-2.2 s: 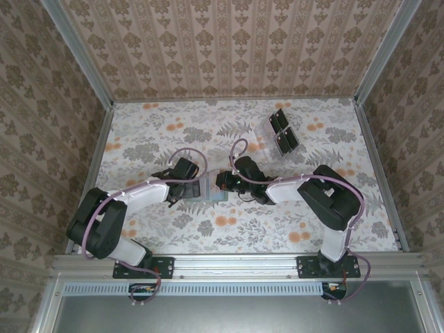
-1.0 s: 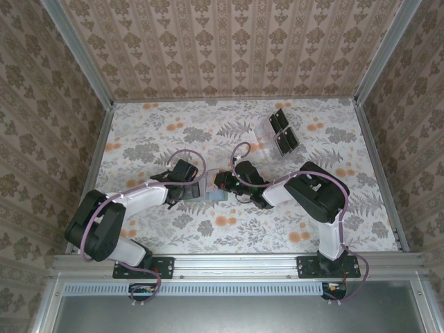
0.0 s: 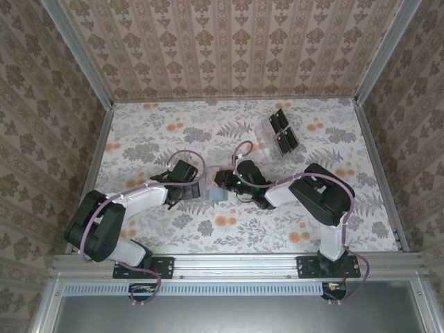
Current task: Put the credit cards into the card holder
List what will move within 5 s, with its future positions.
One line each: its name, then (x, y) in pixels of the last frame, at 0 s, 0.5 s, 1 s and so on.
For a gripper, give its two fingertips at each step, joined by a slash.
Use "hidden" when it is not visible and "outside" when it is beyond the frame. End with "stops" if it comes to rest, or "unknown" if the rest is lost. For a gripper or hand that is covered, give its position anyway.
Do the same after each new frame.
white and pink credit card: (214, 178) (213, 179) (212, 180) (212, 180) (212, 185) (210, 187) (208, 187) (207, 186) (203, 186) stops
robot's left gripper: (168, 192)/(192, 189) (168, 192)/(192, 189) (168, 192)/(192, 189) (168, 192)/(192, 189) (168, 192)/(192, 189) (168, 192)/(192, 189) (168, 192)/(192, 189) (168, 192)/(192, 189) (164, 193)/(188, 189) (157, 193)/(180, 188) (150, 194)/(174, 189)
robot's right gripper: (215, 176)/(215, 176) (214, 176)/(214, 176) (214, 178)/(214, 178) (212, 178)/(212, 179) (213, 184)/(213, 184) (211, 186)/(211, 186) (211, 187)/(212, 187) (208, 186)/(208, 186) (201, 183)/(206, 185) (202, 183)/(213, 185) (211, 182)/(214, 182)

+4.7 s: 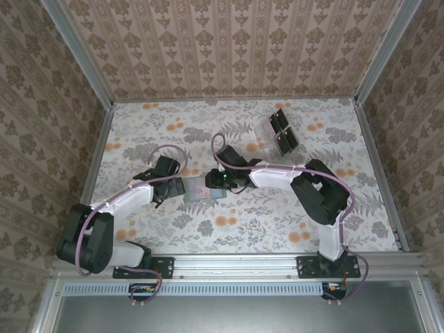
robot's right gripper: (208, 183)/(214, 183) (211, 183)/(214, 183) (208, 183)/(211, 183) (202, 184)/(204, 184) (197, 186)/(203, 186) (208, 190)/(213, 190) (216, 187)/(218, 187) (211, 185)/(212, 185) (211, 189)/(211, 189) (206, 188)/(207, 188) (205, 186)/(207, 186)

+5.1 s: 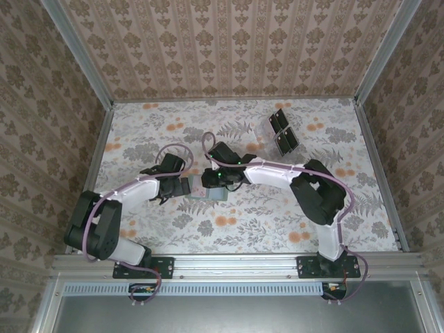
robot's left gripper: (158, 193)/(182, 188) (164, 188)/(188, 184) (172, 190)/(196, 188) (179, 191)/(203, 190) (179, 191)/(203, 190) (179, 191)/(203, 190) (180, 190)/(203, 190) (181, 189)/(204, 189) (181, 187)/(205, 188) (182, 189)/(206, 191) (185, 189)/(208, 192)
robot's right gripper: (205, 183)/(208, 182) (210, 182)/(218, 180) (209, 183)/(220, 182) (206, 179)/(216, 181) (212, 177)/(223, 177) (210, 179)/(221, 178) (212, 184)/(222, 183) (209, 184)/(219, 184) (210, 182)/(221, 183) (206, 182)/(217, 184) (205, 182)/(216, 184)

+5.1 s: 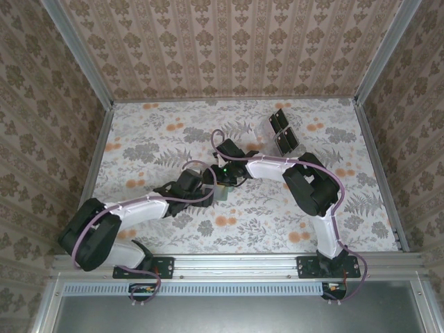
robot's left gripper: (185, 190)/(208, 193) (182, 191)/(205, 194) (181, 191)/(204, 194) (181, 191)/(204, 193) (178, 184)/(202, 185) (162, 188)/(186, 185) (163, 191)/(187, 187) (172, 176)/(194, 172) (173, 176)/(195, 173) stops
robot's right gripper: (205, 182)/(216, 184) (206, 182)/(217, 184) (210, 184)/(221, 186) (208, 184)/(219, 186) (200, 177)/(211, 179) (188, 177)/(199, 179) (195, 164)/(207, 165) (252, 137)/(262, 137) (264, 126)/(272, 124) (267, 126)/(274, 124) (268, 127)/(272, 127)

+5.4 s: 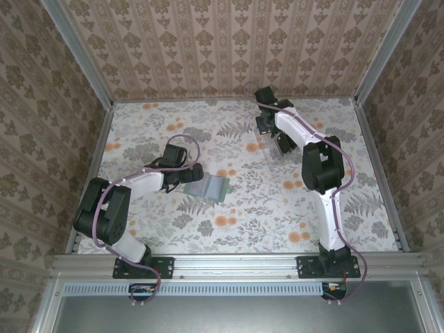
green card holder: (207, 187) (207, 187) (207, 187) (208, 187) (214, 187) stops
white and pink credit card: (198, 184) (198, 184) (198, 184) (198, 184) hidden (209, 190) stops
white and pink credit card: (268, 128) (268, 128) (268, 128) (263, 123) (258, 148) (232, 173) (228, 177) (225, 181) (224, 181) (221, 178) (220, 179)
robot's left gripper: (176, 176)/(198, 172) (177, 177)/(198, 173) (177, 176)/(199, 173) (182, 177)/(203, 173) (195, 190)/(217, 188) (174, 190)/(197, 184) (176, 195)/(199, 191) stops
robot's right gripper: (269, 127)/(271, 127) (268, 127)/(271, 127) (269, 128)/(269, 128) (265, 114)/(265, 114) (262, 145)/(262, 145) (227, 172)/(228, 172) (221, 181)/(221, 181) (225, 182)/(225, 182) (226, 182)/(226, 182) (221, 177)/(221, 177) (221, 179)/(221, 179)

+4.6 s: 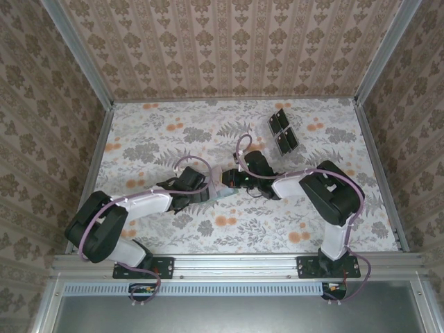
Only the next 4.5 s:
robot's right gripper: (221, 178)/(221, 178) (221, 179)/(221, 179) (221, 183)/(221, 183) (220, 184)/(220, 184) stops

